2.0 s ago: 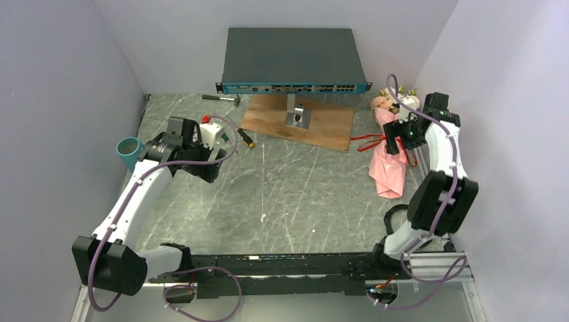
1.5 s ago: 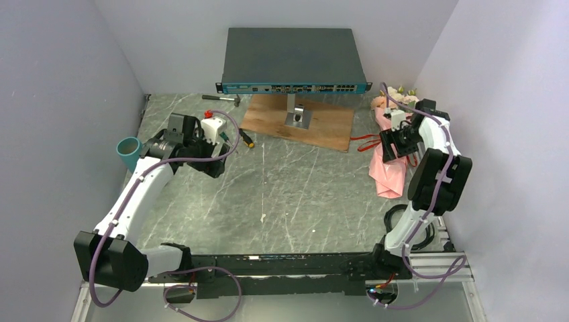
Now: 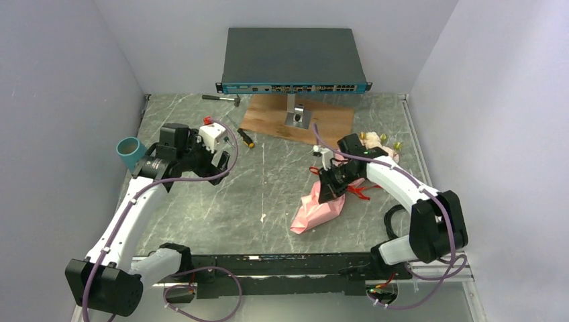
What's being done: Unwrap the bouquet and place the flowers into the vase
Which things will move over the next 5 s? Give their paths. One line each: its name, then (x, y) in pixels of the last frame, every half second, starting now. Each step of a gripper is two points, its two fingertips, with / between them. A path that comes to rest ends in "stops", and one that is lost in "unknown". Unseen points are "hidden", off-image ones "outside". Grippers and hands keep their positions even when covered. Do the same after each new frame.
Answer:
flower bouquet in pink wrapping: (345, 181) (327, 198) (317, 205) (314, 206) (308, 207) (308, 206) stops
red ribbon: (343, 184) (329, 199) (323, 204) (321, 204) (318, 207) (313, 207) (310, 207) (311, 208) (313, 208) stops
robot's left gripper: (209, 157)/(228, 172) (211, 170)/(227, 191) (234, 185)/(239, 208) (282, 200)/(278, 216) (285, 226)/(279, 239) (268, 193)/(265, 206) (278, 190)/(275, 198) (288, 188)/(285, 195) (297, 190)/(292, 200) (299, 195)/(297, 199) (288, 193)/(288, 193)
robot's right gripper: (319, 202)/(319, 201) (291, 227)/(292, 223) (322, 197)/(330, 182) (350, 204)/(360, 192) (325, 195)/(331, 181) (345, 195)/(349, 181) (343, 202)/(344, 190) (339, 204)/(339, 194) (336, 206)/(336, 197) (333, 203)/(333, 203) (341, 195)/(341, 195)

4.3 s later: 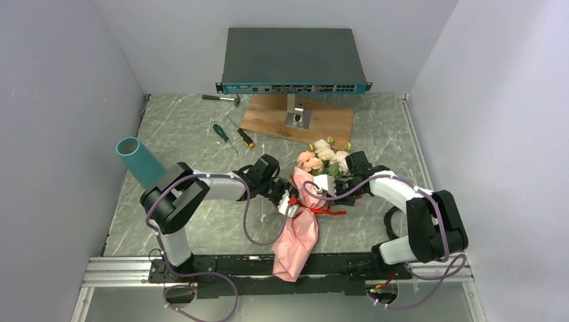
flower bouquet in pink wrapping: (309, 205) (307, 204) (308, 200) (309, 197) (314, 200) (317, 201) (318, 202) (318, 202) (317, 202) (307, 201) (292, 202)
red ribbon: (314, 208) (316, 206) (317, 202) (317, 200) (311, 201) (307, 205) (297, 206) (293, 206) (291, 206) (288, 205) (294, 205)
robot's left gripper: (300, 194)/(296, 202) (291, 195)/(291, 195) (283, 192)/(283, 192) (271, 193)/(271, 193) (240, 196)/(240, 196) (216, 210)/(216, 210) (247, 193)/(245, 209) (276, 204)/(273, 215) (276, 208)/(276, 208) (253, 205)/(253, 205) (230, 212)/(230, 212)
robot's right gripper: (333, 203)/(333, 202) (338, 196)/(338, 196) (346, 196)/(346, 196) (354, 199)/(354, 199) (358, 201)/(358, 200) (359, 201)/(359, 201) (357, 200)/(357, 200) (355, 201)/(355, 201) (356, 201)/(356, 201) (366, 203)/(366, 203) (392, 200)/(392, 200)

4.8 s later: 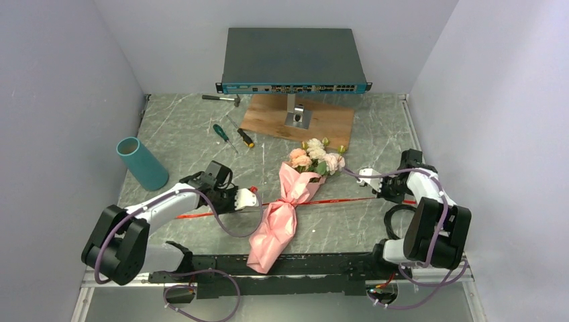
robot's left gripper: (233, 211)/(233, 211) (229, 213)/(229, 213) (227, 213)/(227, 213) (235, 199)/(236, 208) (265, 205)/(263, 217) (277, 212)/(276, 219) (262, 195)/(262, 208) (274, 201)/(273, 214) (279, 203)/(279, 203) (290, 196)/(290, 196) (293, 200)/(293, 200)
robot's right gripper: (387, 199)/(387, 199) (402, 198)/(402, 198) (415, 194)/(415, 194) (403, 193)/(407, 176) (347, 185)/(353, 168) (303, 182)/(308, 174) (303, 194)/(304, 192) stops

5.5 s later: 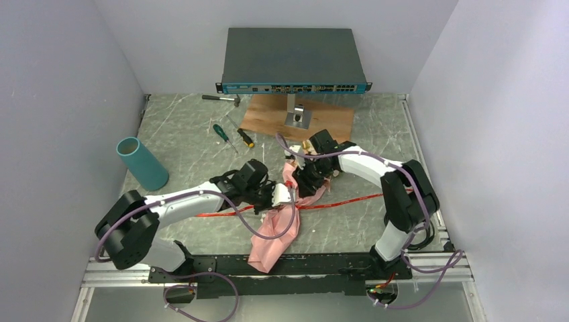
robot's left gripper: (278, 207)/(278, 207) (276, 191)/(276, 216) (288, 195)/(284, 220) (295, 197)/(289, 222) (293, 199)/(288, 223) (294, 196)/(290, 220) (292, 192)/(289, 216) (302, 208)/(296, 224) (309, 219)/(300, 233) (302, 222)/(302, 222) (288, 202)/(288, 202)
robot's right gripper: (300, 196)/(303, 188) (322, 198)/(328, 184) (323, 214)/(324, 198) (321, 206)/(321, 203) (319, 197)/(319, 197) (313, 190)/(313, 190) (311, 196)/(312, 187) (299, 187)/(301, 184) (299, 189)/(301, 187) stops

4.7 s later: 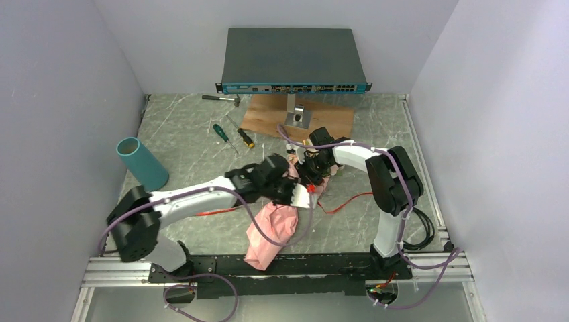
red ribbon: (289, 204) (289, 205) (288, 205) (286, 203) (287, 204) (284, 202) (286, 203) (285, 202) (282, 200) stops
robot's left gripper: (299, 198)/(299, 198) (284, 189)/(283, 207) (271, 192)/(270, 203) (291, 181)/(291, 181) (284, 188)/(284, 188) (265, 181)/(266, 183) (286, 179)/(286, 195) (291, 184)/(291, 198) (283, 178)/(285, 189) (271, 169)/(273, 177) (277, 175)/(279, 183)

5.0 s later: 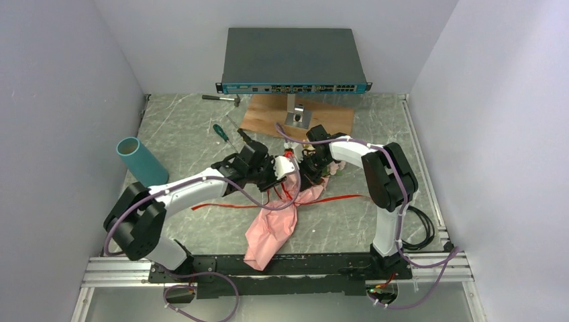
red ribbon: (279, 197) (280, 197) (279, 196) (271, 195) (261, 195) (259, 194) (257, 193) (255, 191) (256, 181) (257, 171) (246, 179)
robot's left gripper: (277, 176)/(279, 183) (275, 177)/(277, 183) (268, 167)/(271, 172) (257, 158)/(260, 161) (233, 160)/(235, 161) (256, 163)/(261, 171) (268, 180)/(270, 189) (249, 160)/(249, 160) (249, 122)/(249, 122) (240, 81)/(240, 81) (216, 106)/(216, 106)

